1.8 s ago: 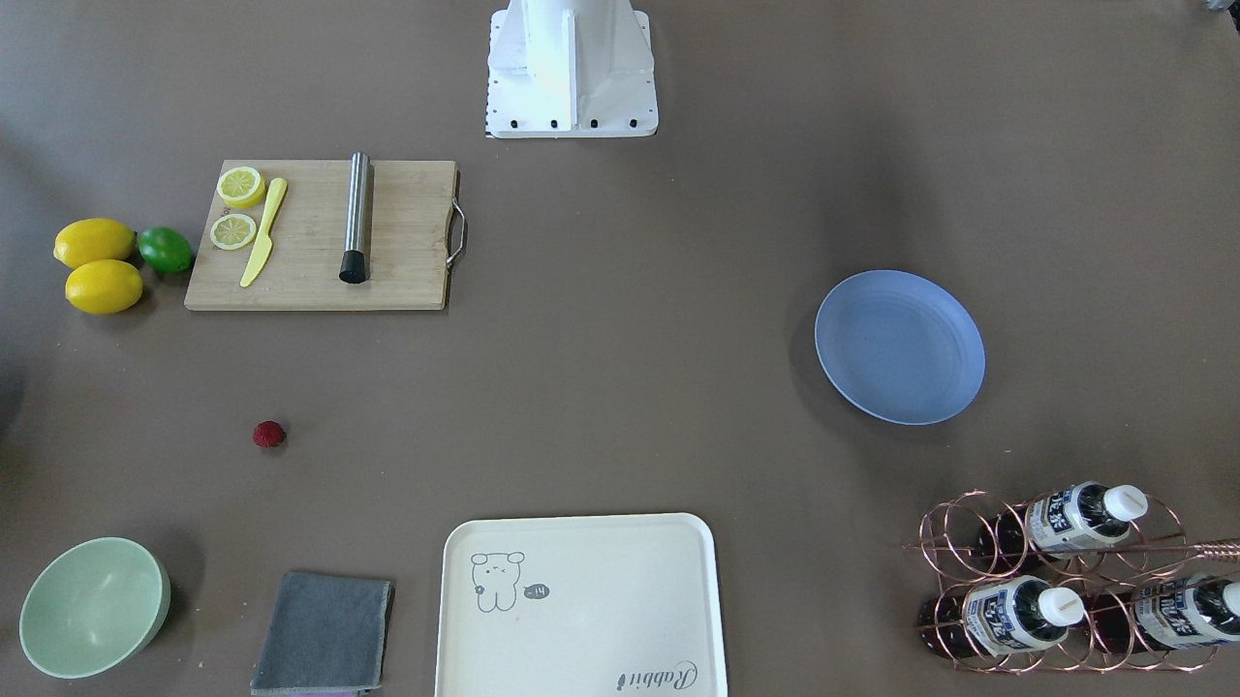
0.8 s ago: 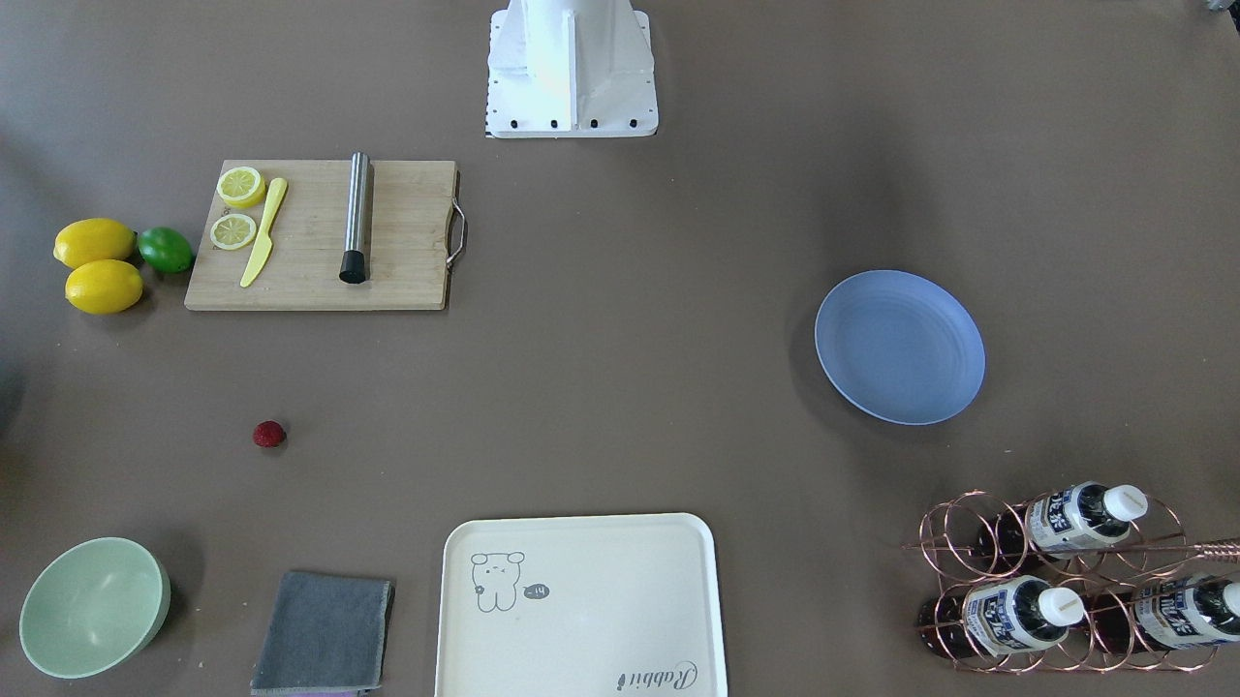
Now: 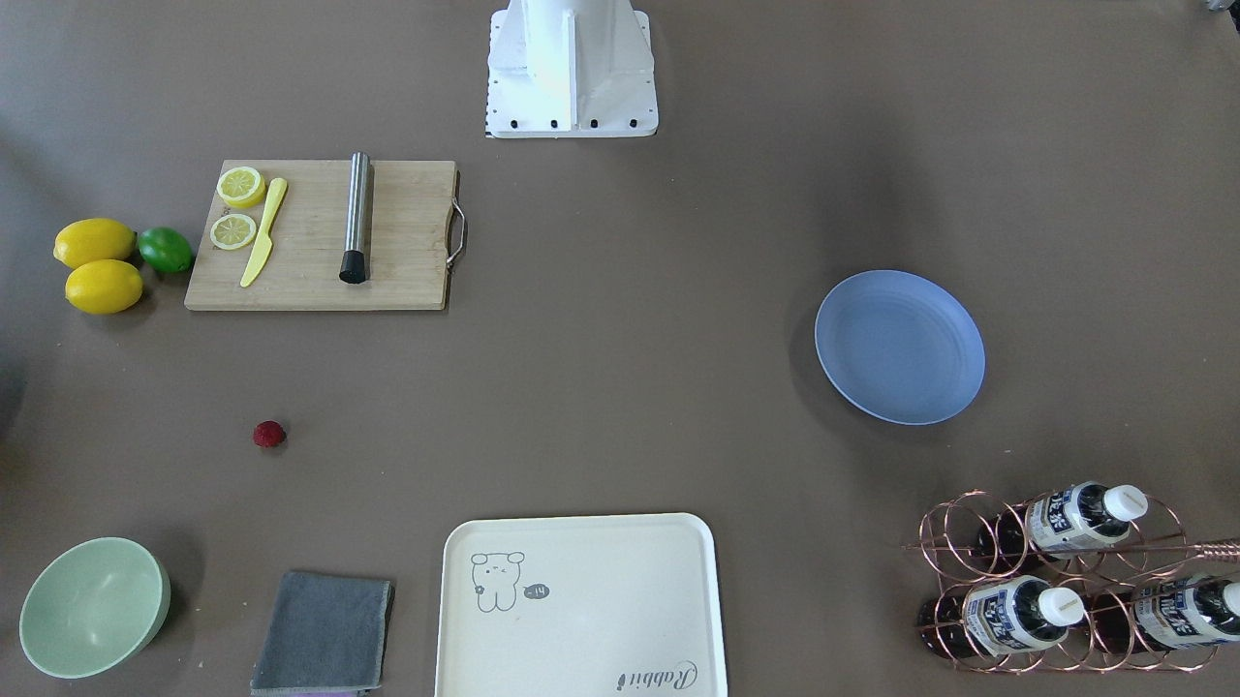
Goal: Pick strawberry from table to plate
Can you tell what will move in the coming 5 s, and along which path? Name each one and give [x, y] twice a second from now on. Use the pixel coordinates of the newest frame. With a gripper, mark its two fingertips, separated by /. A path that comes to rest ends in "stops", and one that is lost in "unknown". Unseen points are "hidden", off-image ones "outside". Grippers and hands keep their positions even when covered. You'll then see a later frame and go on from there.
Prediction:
robot's left gripper: outside outside outside outside outside outside outside outside outside outside outside/[1217, 329]

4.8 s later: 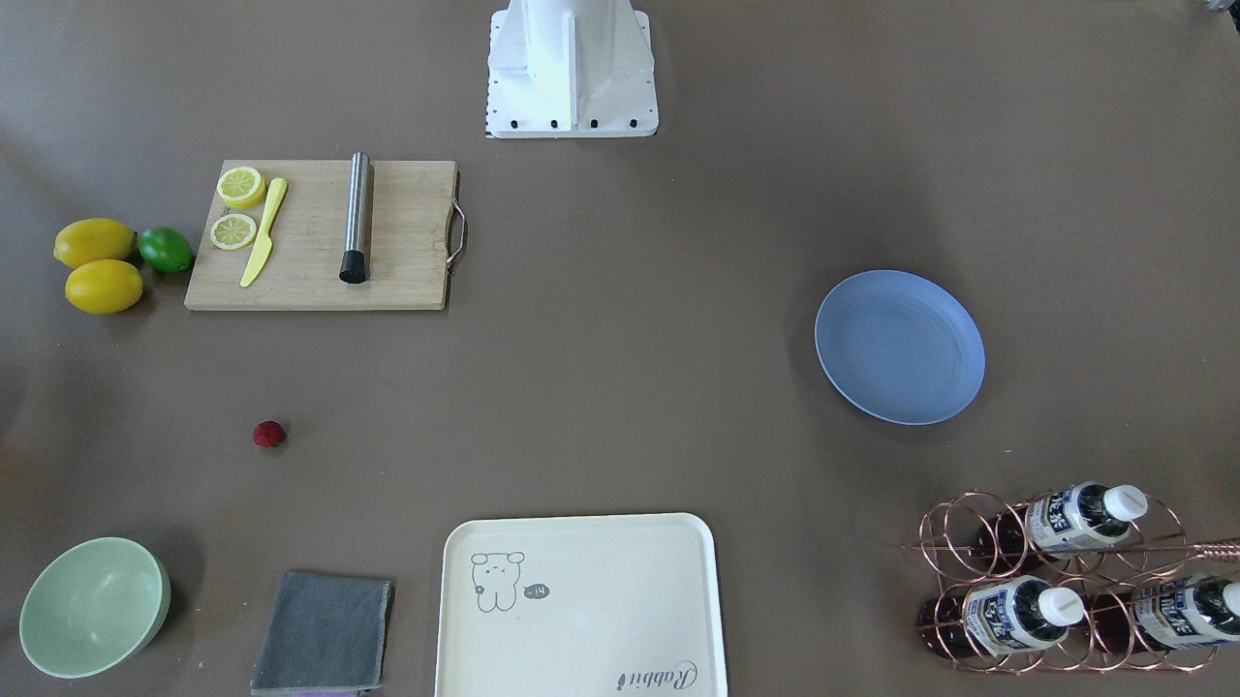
blue plate: [899, 347] [899, 347] [899, 347] [899, 347] [899, 347] [899, 347] [899, 347] [891, 344] [880, 333] [843, 319] [749, 306]
robot's left gripper: outside [1209, 353]/[1138, 342] [1091, 357]/[1034, 348] [1019, 358]/[963, 349] [1009, 356]/[954, 347] [995, 357]/[957, 351] [991, 357]/[960, 352] [973, 356]/[971, 356] [956, 342]/[954, 342] [940, 326]/[938, 326] [819, 304]/[817, 304]
robot's right gripper: outside [10, 335]/outside [106, 344]/[24, 366] [130, 345]/[49, 366] [130, 344]/[49, 362] [129, 345]/[49, 362] [129, 345]/[49, 361] [129, 345]/[49, 359] [132, 343]/[52, 358] [164, 349]/[82, 365] [250, 358]/[171, 370]

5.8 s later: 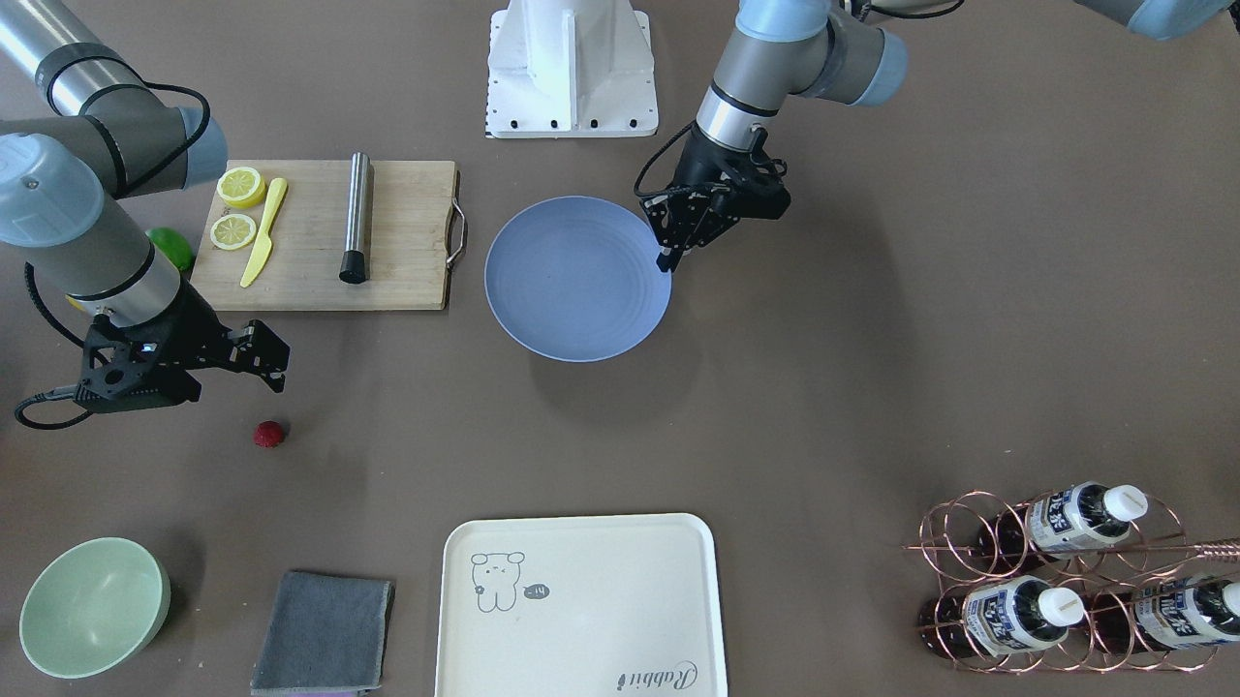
red strawberry: [269, 434] [269, 434] [269, 434] [269, 434] [270, 434] [272, 434] [273, 434] [275, 432] [293, 414] [384, 377] [483, 331]
robot's left gripper: [665, 269]/[663, 269] [652, 271]/[650, 271] [648, 268]/[646, 268] [646, 266]/[644, 266] [644, 264]/[642, 264] [644, 265]/[643, 265] [647, 266]/[644, 266] [674, 261]/[623, 260] [729, 278]/[663, 275] [767, 303]/[693, 294] [833, 338]/[755, 332]
robot's right gripper: [278, 388]/[201, 396] [278, 393]/[201, 400] [284, 397]/[209, 403] [290, 413]/[215, 419] [290, 429]/[217, 436] [299, 428]/[234, 435] [290, 433]/[257, 437] [285, 438]/[260, 441] [303, 416]/[277, 420] [398, 380]/[372, 385] [504, 335]/[480, 339]

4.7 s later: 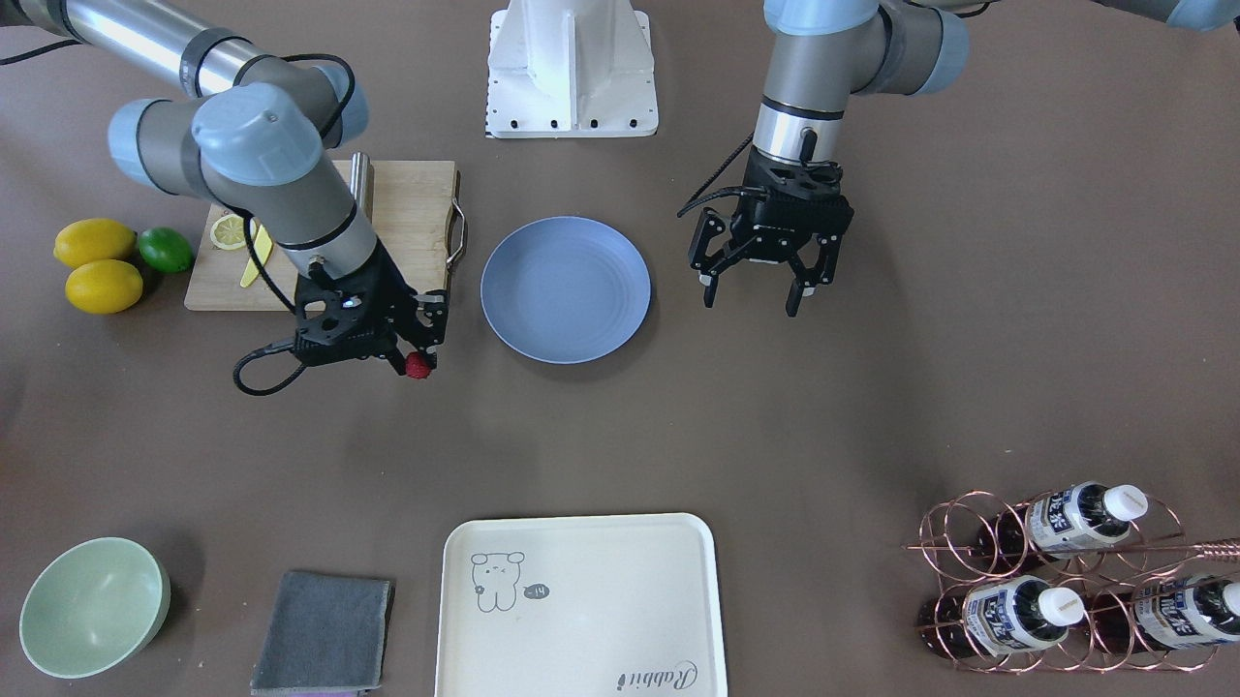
red strawberry: [417, 364] [513, 316] [543, 296] [561, 283] [566, 283] stops
robot's left gripper: [786, 315]/[710, 305] [854, 343]/[776, 336] [966, 346]/[888, 333] [1028, 346]/[946, 332] [1094, 344]/[1010, 329] [1129, 337]/[1045, 323] outside/[1185, 302] outside outside outside outside
robot's right gripper: [431, 367]/[405, 372] [531, 320]/[506, 323] [573, 286]/[550, 289] [572, 287]/[550, 290] [581, 284]/[550, 289] [584, 284]/[517, 293] [445, 307]/[364, 313] [135, 344]/[34, 354] outside outside outside

